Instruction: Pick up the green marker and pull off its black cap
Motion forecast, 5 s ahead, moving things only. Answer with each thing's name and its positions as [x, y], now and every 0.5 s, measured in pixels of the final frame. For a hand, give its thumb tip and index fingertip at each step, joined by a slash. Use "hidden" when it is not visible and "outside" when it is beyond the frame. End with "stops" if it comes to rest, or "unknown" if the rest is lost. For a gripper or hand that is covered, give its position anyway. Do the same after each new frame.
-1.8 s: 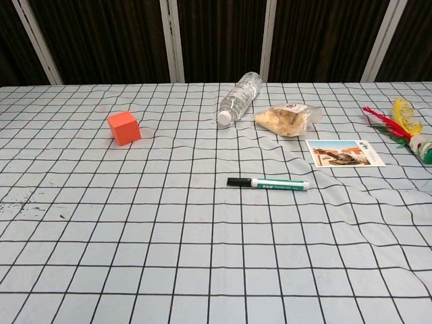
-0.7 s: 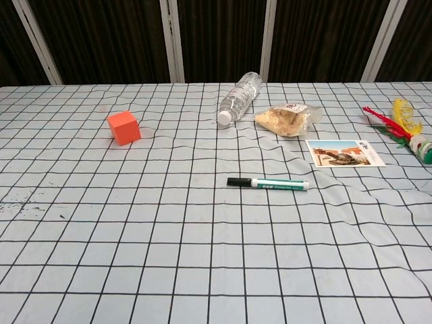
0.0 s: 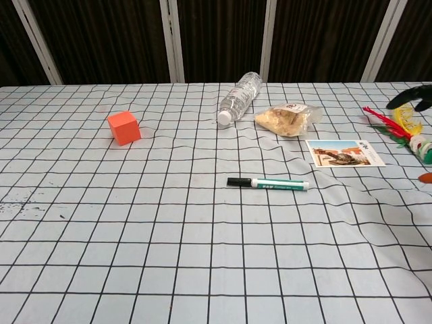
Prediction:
green and white marker: [277, 184] [277, 184] [277, 184] [277, 184] [277, 184] [277, 184] [278, 184] [277, 183] [272, 171] [269, 127] [278, 58]
black marker cap: [239, 182] [239, 182] [239, 182] [239, 182] [239, 182] [239, 183] [240, 183] [238, 182] [233, 170] [224, 126] [222, 57]
right robot hand: [420, 178]/[388, 107] [316, 208]/[299, 159] [277, 211]/[265, 173] [280, 198]/[274, 173] [281, 190]/[279, 175] [280, 190]/[279, 177] [281, 191]/[281, 179] [280, 190]/[280, 178] [275, 178]/[275, 166] [275, 135]/[275, 121] [284, 66]/[284, 49]

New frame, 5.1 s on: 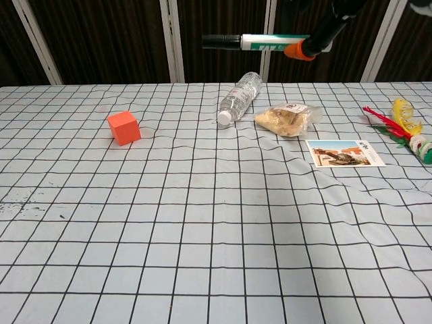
green and white marker: [281, 43] [263, 16] [246, 13] [228, 13] [215, 13] [214, 12] [219, 13] [219, 15] [219, 14] [219, 13] [227, 10]
black marker cap: [221, 42] [195, 13] [176, 8] [155, 7] [139, 7] [138, 6] [144, 6] [143, 7] [143, 6] [144, 7] [137, 3]
left robot hand: outside outside [53, 49]/[47, 0] [92, 43]/[88, 0] [127, 33]/[122, 0] [138, 24]/[129, 0] [135, 24]/[128, 0] [134, 20]/[128, 0] [134, 18]/[128, 0] [135, 20]/[129, 0] [127, 13]/[121, 0]
right robot hand: [286, 51]/[287, 34] [269, 24]/[273, 5] [252, 23]/[258, 3] [235, 23]/[241, 3] [222, 22]/[228, 2] [220, 22]/[227, 2] [225, 23]/[232, 3] [225, 24]/[232, 4] [225, 24]/[232, 3] [226, 22]/[234, 3] [237, 20]/[244, 1]

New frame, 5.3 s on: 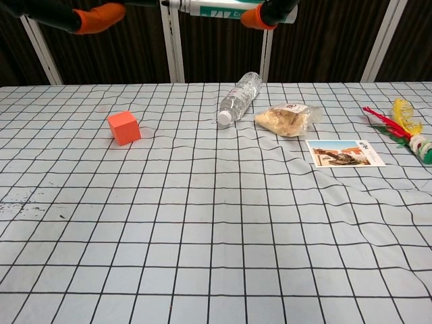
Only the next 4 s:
green and white marker: [231, 9] [270, 53] [293, 119] [294, 175] [291, 207] [286, 218] [286, 222] stops
black marker cap: [132, 0] hidden [46, 96] [72, 158] [101, 187] [108, 196] stops
left robot hand: [122, 9]/[117, 0] [59, 31]/[50, 22] [41, 107]/[32, 87] [65, 168]/[61, 151] [94, 193]/[98, 172] [92, 188]/[107, 156] [76, 176]/[97, 140] outside outside
right robot hand: [243, 19]/[250, 0] [283, 62]/[284, 43] [307, 128]/[304, 110] [304, 183]/[301, 168] [301, 214]/[298, 200] [297, 224]/[293, 209] [314, 216]/[297, 184] [348, 191]/[310, 126] outside

